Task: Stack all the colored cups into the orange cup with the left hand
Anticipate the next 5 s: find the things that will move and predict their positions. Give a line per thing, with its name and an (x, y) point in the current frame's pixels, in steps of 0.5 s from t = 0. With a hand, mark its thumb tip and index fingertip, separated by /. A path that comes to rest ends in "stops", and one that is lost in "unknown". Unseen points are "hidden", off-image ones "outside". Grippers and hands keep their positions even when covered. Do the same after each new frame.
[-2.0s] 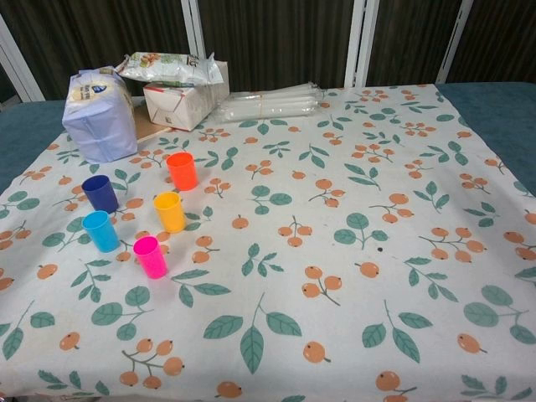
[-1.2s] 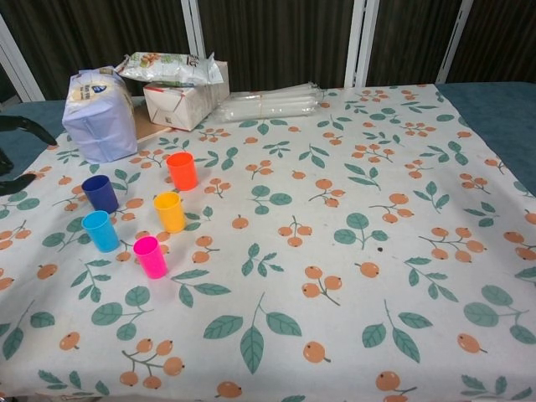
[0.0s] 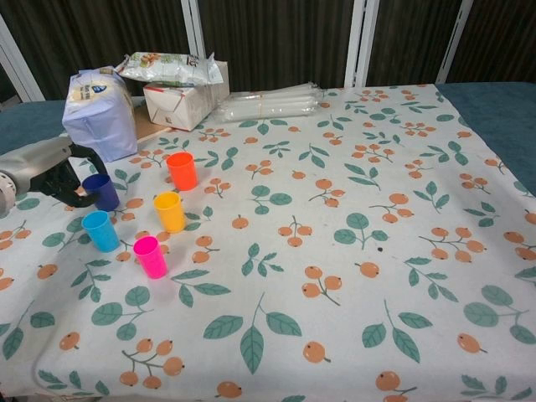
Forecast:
dark blue cup: (101, 193) (138, 134) (175, 152) (181, 168) stops
yellow cup: (170, 212) (170, 212) (170, 212) (170, 212) (170, 212) (170, 212) (173, 211) (173, 149) (171, 140) (182, 168) (182, 168)
left robot hand: (98, 195)/(106, 174) (135, 137)/(139, 116) (169, 151)/(176, 119) (169, 176)/(179, 128) (164, 214)/(183, 170) (163, 219)/(178, 191) (167, 217)/(178, 192) (168, 153)/(173, 129) (167, 143)/(171, 121) (172, 158)/(176, 112) (103, 190)/(120, 130)

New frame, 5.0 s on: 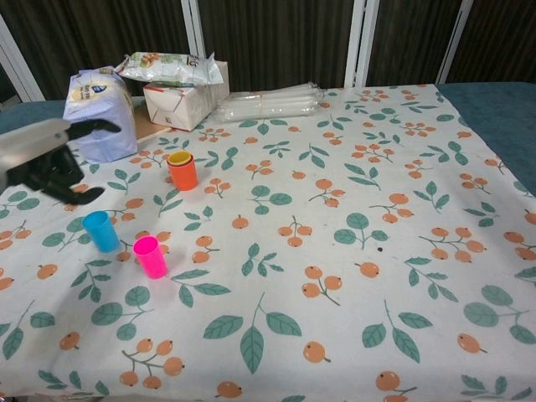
light blue cup: (101, 231) (101, 231) (102, 229) (104, 222) (150, 147) (180, 141) (178, 146) (188, 165) stops
left robot hand: (103, 190)/(120, 130) (80, 235)/(100, 183) (95, 241)/(112, 211) (105, 233)/(116, 210) (154, 156)/(158, 132) (185, 149)/(185, 124) (183, 155)/(183, 130) (183, 165)/(188, 116) (140, 212)/(161, 145) (117, 260)/(144, 194) (138, 273)/(157, 233)

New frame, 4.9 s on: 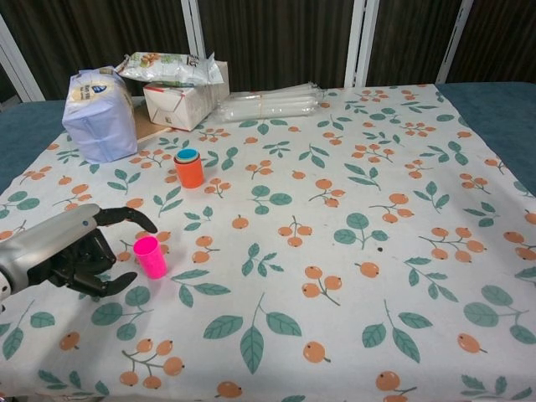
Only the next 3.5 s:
pink cup: (151, 257) (151, 257) (149, 256) (171, 168) (187, 138) (187, 139) (187, 159) (188, 164)
left robot hand: (136, 274)/(156, 231) (145, 271)/(161, 240) (151, 267)/(162, 245) (177, 177)/(182, 158) (193, 145)/(194, 123) (194, 146)/(193, 124) (192, 153)/(188, 108) (119, 186)/(141, 116)

